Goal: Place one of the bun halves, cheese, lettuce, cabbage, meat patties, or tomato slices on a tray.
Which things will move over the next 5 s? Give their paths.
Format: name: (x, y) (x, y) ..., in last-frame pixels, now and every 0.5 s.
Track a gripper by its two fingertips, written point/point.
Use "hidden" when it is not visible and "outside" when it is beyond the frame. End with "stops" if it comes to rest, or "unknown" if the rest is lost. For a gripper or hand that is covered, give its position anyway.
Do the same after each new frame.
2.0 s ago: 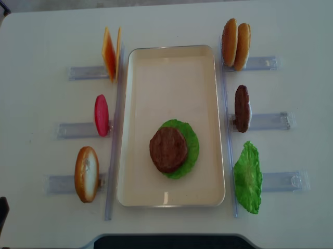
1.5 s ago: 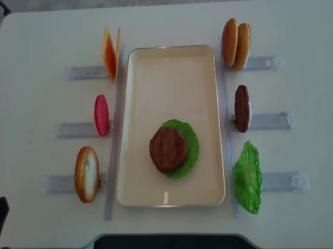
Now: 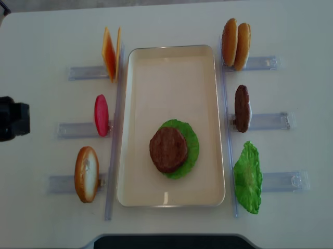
black robot gripper: (14, 136)/(29, 131) (22, 131)/(38, 127) (27, 114)/(42, 109) (39, 66)/(53, 62) (56, 41)/(70, 38) (77, 35)/(91, 33) (98, 29)/(111, 27) (109, 29)/(122, 28) (109, 35)/(122, 33) (111, 44)/(124, 42) (112, 53)/(124, 52)

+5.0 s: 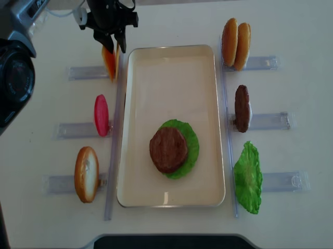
yellow cheese slice: (118, 54) (118, 54) (118, 54) (118, 54) (119, 50) (119, 32) (108, 19) (94, 37) (79, 55) (60, 105) (58, 125)
black robot gripper: (112, 53)/(124, 53) (113, 55)/(125, 55) (115, 53)/(120, 55) (115, 53)/(120, 55) (115, 48)/(121, 50) (112, 28)/(119, 29) (101, 13)/(107, 13) (86, 32)/(93, 33) (71, 52)/(79, 52) (53, 107)/(59, 107) (51, 128)/(56, 128)

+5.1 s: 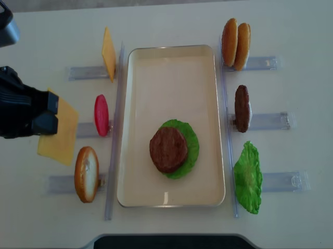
yellow cheese slice: (58, 127) (108, 114) (158, 102) (180, 94) (184, 108) (183, 121) (180, 133) (177, 145) (172, 142) (167, 141) (167, 147)
black robot gripper: (51, 130)/(57, 129) (101, 117)/(106, 116) (150, 104)/(155, 102) (172, 97)/(177, 95) (176, 111)/(180, 109) (175, 123)/(179, 121) (172, 135)/(176, 133) (169, 146)/(173, 145) (163, 144)/(167, 142) (158, 142)/(162, 140) (158, 148)/(161, 146)

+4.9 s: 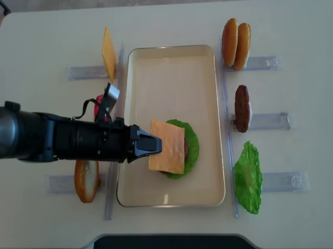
black robot gripper: (158, 148)/(161, 146) (159, 148)/(162, 146) (155, 149)/(160, 142) (150, 151)/(157, 139) (147, 138)/(156, 125) (144, 117)/(155, 105) (110, 98)/(127, 92) (72, 91)/(92, 90) (50, 89)/(72, 92) (33, 92)/(52, 94) (16, 95)/(31, 96)

